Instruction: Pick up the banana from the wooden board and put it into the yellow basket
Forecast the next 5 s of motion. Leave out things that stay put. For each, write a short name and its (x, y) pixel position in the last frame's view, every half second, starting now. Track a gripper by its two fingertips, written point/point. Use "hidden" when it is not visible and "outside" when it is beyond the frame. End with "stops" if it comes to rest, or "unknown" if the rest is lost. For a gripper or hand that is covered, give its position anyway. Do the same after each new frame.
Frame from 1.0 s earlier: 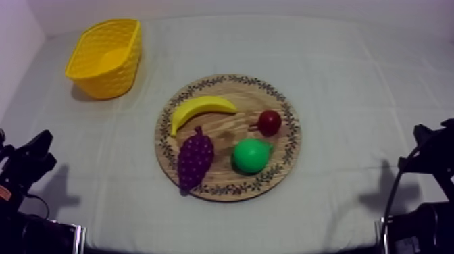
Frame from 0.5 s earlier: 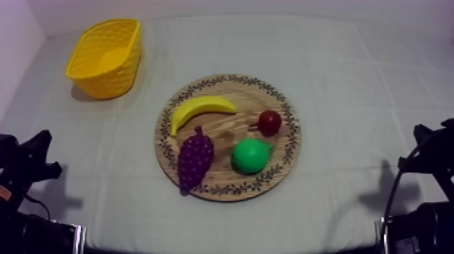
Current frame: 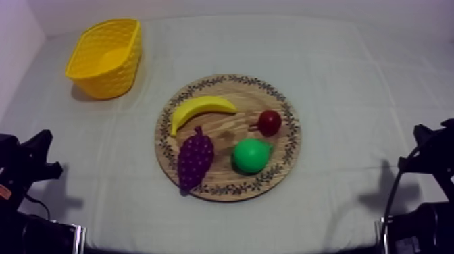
robot's left gripper: (51, 134)/(51, 134) (37, 92)/(37, 92) (60, 45)/(60, 45) (118, 49)/(118, 49) (149, 79)/(149, 79) (164, 89)/(164, 89) (159, 86)/(175, 108) (163, 91)/(181, 113) (176, 95)/(192, 114) (189, 104)/(203, 121) (193, 98)/(207, 113)

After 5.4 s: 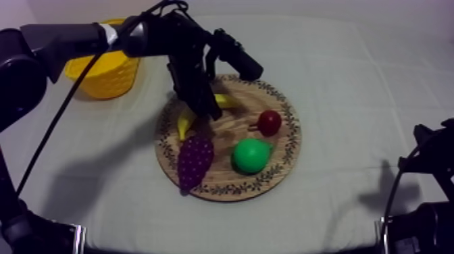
yellow banana: (202, 109) (200, 95) (144, 11) (98, 17) (104, 45) (109, 59) stops
robot's left gripper: (193, 104)/(204, 116) (193, 97)/(203, 106) (139, 20)/(152, 28) (90, 22)/(102, 26) (97, 46)/(108, 49) (100, 56)/(112, 60) (97, 53)/(109, 57) (91, 56)/(92, 56) (56, 96)/(56, 96) (54, 142)/(54, 142) (50, 135)/(51, 135)

